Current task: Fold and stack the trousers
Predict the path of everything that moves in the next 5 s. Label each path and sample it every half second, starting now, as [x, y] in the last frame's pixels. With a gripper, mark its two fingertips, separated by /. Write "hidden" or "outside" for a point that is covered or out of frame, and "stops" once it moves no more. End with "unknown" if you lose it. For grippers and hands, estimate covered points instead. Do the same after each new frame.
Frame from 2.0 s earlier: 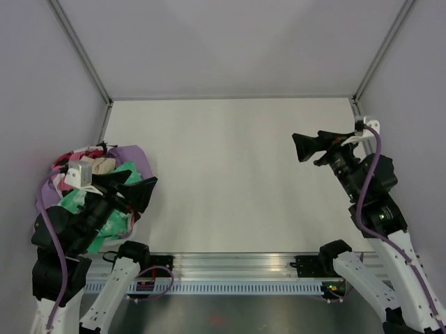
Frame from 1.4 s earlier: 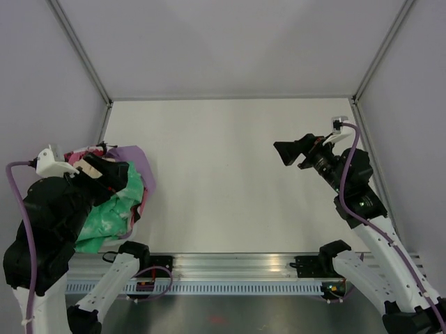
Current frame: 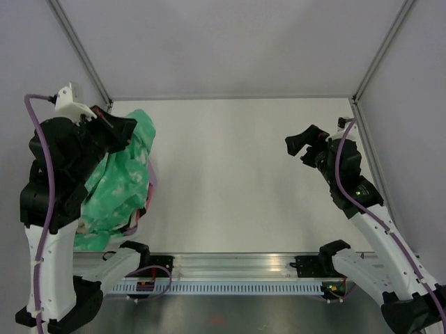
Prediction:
green tie-dye trousers: [115, 180] [197, 165] [223, 187] [226, 209] stops
robot's left gripper: [136, 119]/[136, 119] [245, 95]/[245, 95] [250, 171]/[250, 171] [211, 196]/[233, 202] [212, 187]/[236, 192] [223, 198]/[245, 205] [234, 218]/[234, 218] [220, 189]/[243, 200] [226, 166]/[246, 170] [243, 184]/[259, 190] [255, 191]/[255, 191]
robot's right gripper: [287, 139]/[306, 147] [315, 148]/[334, 163] [336, 154]/[355, 171] [309, 171]/[329, 185] [292, 190]/[312, 201] [291, 193]/[300, 197] [295, 157]/[295, 157] [292, 165]/[292, 165] [293, 175]/[293, 175] stops

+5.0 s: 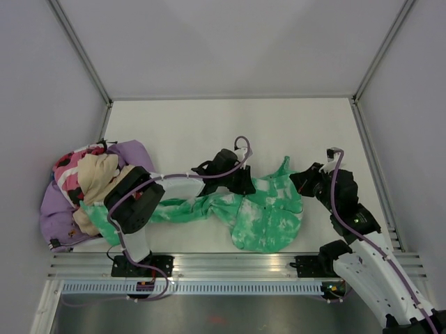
green tie-dye trousers: [229, 210] [219, 183] [278, 119] [283, 153] [236, 172] [238, 186] [240, 194] [242, 200] [244, 198] [234, 169] [240, 178]
robot's left gripper: [253, 190]/[256, 191] [233, 146]/[233, 146] [287, 51]/[287, 51] [310, 91]/[310, 91] [216, 125]/[216, 125] [238, 171]/[243, 172] [189, 141]/[211, 139] [222, 160]/[241, 160] [221, 175]/[236, 179] [229, 153]/[229, 153] [245, 142]/[245, 142]
robot's right gripper: [290, 176]/[290, 176] [293, 149]/[293, 149] [372, 14]/[372, 14] [370, 62]/[370, 62] [273, 102]/[273, 102] [262, 117]/[262, 117] [279, 139]/[279, 139] [296, 164]/[296, 164] [302, 167]/[302, 167] [297, 157]/[297, 157] [296, 115]/[313, 122]

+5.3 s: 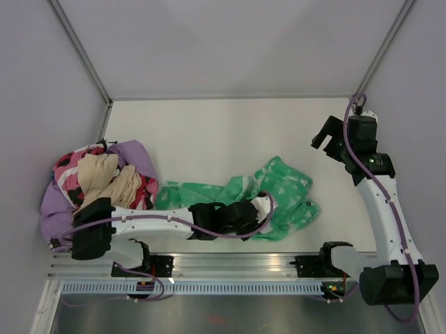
green tie-dye trousers: [251, 201] [252, 205] [254, 211] [253, 212] [255, 210] [257, 203] [260, 193] [263, 184] [276, 177] [291, 174] [259, 200]
robot's left gripper: [253, 220]/[258, 228] [236, 175]/[259, 188] [239, 193]/[259, 210] [207, 222]/[226, 235] [173, 234]/[196, 228] [167, 228]/[185, 216] [184, 213]/[186, 211] [170, 160]/[170, 160] [154, 117]/[154, 117] [123, 118]/[123, 118] [167, 172]/[167, 172]
robot's right gripper: [314, 140]/[336, 151] [299, 169]/[318, 181] [297, 178]/[314, 192] [295, 179]/[308, 190] [300, 181]/[300, 181] [311, 175]/[311, 175] [313, 177]/[313, 177] [344, 140]/[344, 140] [358, 135]/[358, 135] [402, 127]/[402, 127] [345, 156]/[345, 156]

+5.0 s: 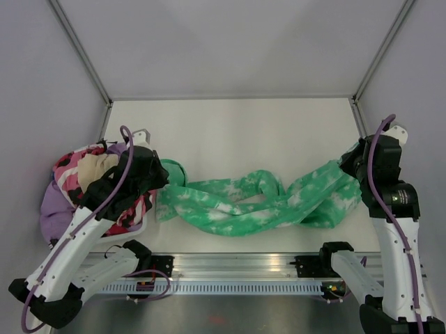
green tie-dye trousers: [259, 200] [264, 193] [269, 186] [268, 175] [265, 162] [265, 159] stops
robot's left gripper: [167, 172]/[167, 172] [175, 171]/[175, 171] [193, 138]/[193, 138] [187, 112]/[187, 112] [180, 125]/[196, 116] [189, 129]/[209, 118] [209, 165]/[223, 153] [215, 162]/[222, 149] [217, 159]/[217, 159] [203, 91]/[205, 90] [186, 139]/[204, 129]
robot's right gripper: [345, 156]/[345, 156] [335, 155]/[335, 155] [321, 143]/[321, 143] [323, 119]/[323, 119] [315, 114]/[315, 114] [304, 97]/[316, 107] [302, 102]/[316, 111] [300, 104]/[313, 113] [302, 108]/[315, 118] [320, 109]/[333, 119] [319, 111]/[333, 120]

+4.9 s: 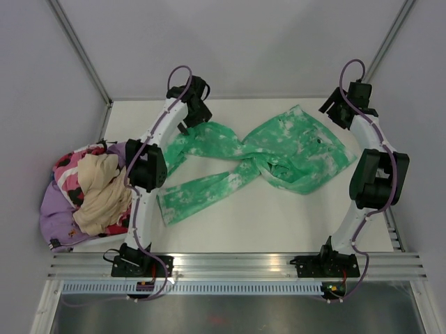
green tie-dye trousers: [265, 157] [265, 157] [265, 157] [265, 157] [261, 155] [261, 154] [261, 155] [263, 160] [271, 173] stops
robot's left gripper: [189, 133]/[206, 122] [169, 155]/[189, 140] [179, 178]/[187, 157] [170, 160]/[170, 141] [162, 116]/[162, 116] [158, 141]/[175, 133] [166, 126]/[189, 117] [172, 145]/[194, 137] [174, 161]/[195, 155] [181, 172]/[199, 170] [192, 196]/[192, 196]
robot's right gripper: [321, 110]/[334, 120] [312, 115]/[325, 123] [313, 113]/[326, 121] [319, 111]/[332, 119] [318, 126]/[329, 134] [321, 130]/[334, 139] [298, 123]/[311, 129] [306, 128]/[316, 133] [331, 169]/[341, 179] [316, 141]/[331, 150] [296, 153]/[311, 161]

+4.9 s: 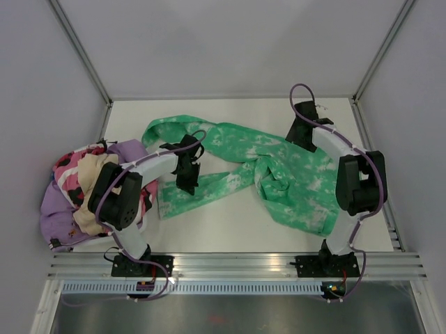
green tie-dye trousers: [272, 175] [271, 174] [271, 168] [274, 160] [274, 160] [274, 161] [274, 163] [274, 163] [274, 162] [274, 160] [274, 157]
robot's left gripper: [193, 193]/[193, 193] [180, 189]/[180, 189] [159, 186]/[159, 186] [190, 167]/[194, 167] [213, 163]/[229, 170] [228, 182]/[229, 183] [213, 188]/[219, 193] [185, 175]/[207, 176] [167, 191]/[188, 186] [174, 192]/[189, 183] [181, 167]/[181, 167]
robot's right gripper: [293, 142]/[308, 149] [308, 183]/[320, 195] [316, 177]/[327, 189] [327, 160]/[339, 169] [300, 125]/[317, 133] [298, 128]/[315, 136] [290, 146]/[307, 153] [269, 167]/[287, 170] [278, 180]/[293, 182] [278, 176]/[292, 177] [287, 169]/[297, 170]

